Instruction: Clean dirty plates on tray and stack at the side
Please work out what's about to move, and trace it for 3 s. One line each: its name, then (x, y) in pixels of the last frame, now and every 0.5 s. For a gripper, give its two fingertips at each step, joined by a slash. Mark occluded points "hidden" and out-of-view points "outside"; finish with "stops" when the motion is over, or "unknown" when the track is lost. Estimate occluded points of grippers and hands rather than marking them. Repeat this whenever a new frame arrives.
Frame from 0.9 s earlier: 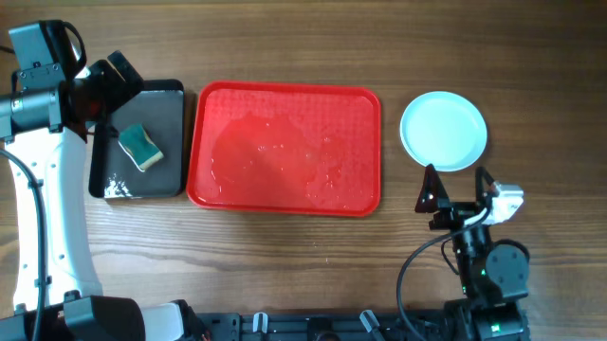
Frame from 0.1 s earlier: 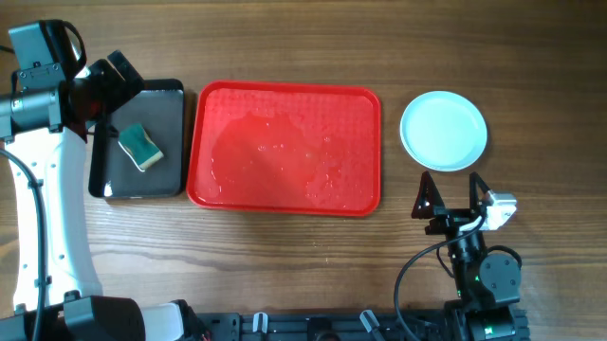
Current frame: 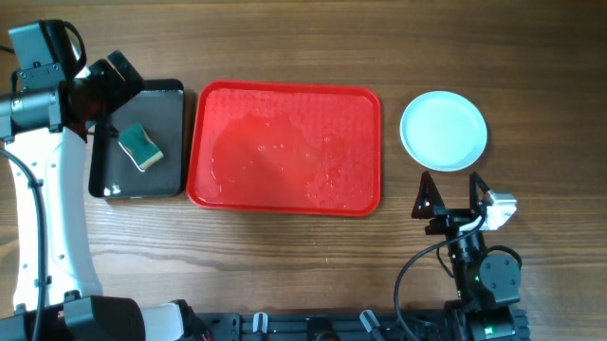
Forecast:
robot's left gripper: (91, 108)/(133, 77) (74, 97)/(123, 65) (117, 154)/(167, 139) (151, 177)/(198, 171) (153, 181)/(201, 176) stops

